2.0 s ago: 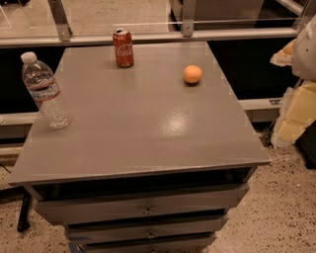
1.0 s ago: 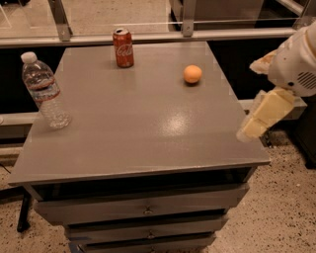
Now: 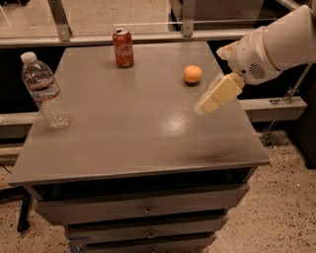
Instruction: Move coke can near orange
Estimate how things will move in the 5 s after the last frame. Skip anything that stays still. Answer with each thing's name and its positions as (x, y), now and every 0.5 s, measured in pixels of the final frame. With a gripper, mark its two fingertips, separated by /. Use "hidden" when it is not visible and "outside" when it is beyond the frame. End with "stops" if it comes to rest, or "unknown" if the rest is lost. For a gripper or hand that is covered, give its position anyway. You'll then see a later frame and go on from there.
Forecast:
robot gripper with yellow fingers: (198, 110)/(218, 52) (196, 100)/(220, 44) (193, 81)/(222, 31) (186, 61)/(215, 16) (170, 54)/(196, 12) (154, 55)/(177, 14) (142, 60)/(166, 22) (133, 62)/(156, 25) (125, 62)/(148, 29) (119, 61)/(141, 32) (119, 58)/(137, 36)

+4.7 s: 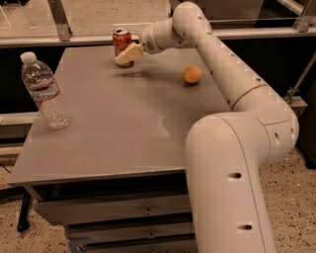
red coke can: (123, 48) (126, 47) (128, 47) (145, 44) (164, 44) (177, 45) (187, 46) (196, 47) (204, 48) (206, 50) (208, 51)
robot gripper with yellow fingers: (118, 60)/(139, 34) (120, 57)/(136, 37) (123, 54)/(132, 41) (140, 52)/(150, 38) (159, 52)/(169, 38) (171, 54)/(182, 39) (181, 55)/(192, 40) (190, 55)/(201, 41) (198, 57)/(208, 43) (200, 58)/(210, 44) (201, 59)/(212, 45)

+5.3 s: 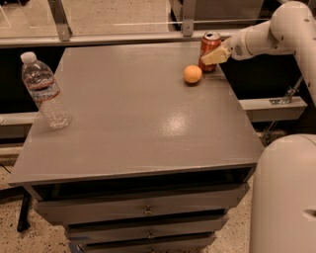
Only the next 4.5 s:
orange fruit: (193, 74) (192, 74) (192, 74) (188, 80) (193, 81) (195, 81) (196, 81) stops
robot gripper with yellow fingers: (202, 60)/(213, 45) (202, 62)/(215, 46) (201, 68)/(220, 46) (206, 74)/(229, 46) (212, 76)/(235, 47) (216, 75)/(241, 44) (220, 75)/(248, 41) (214, 84)/(245, 45) (205, 94)/(237, 53) (222, 86)/(253, 42)

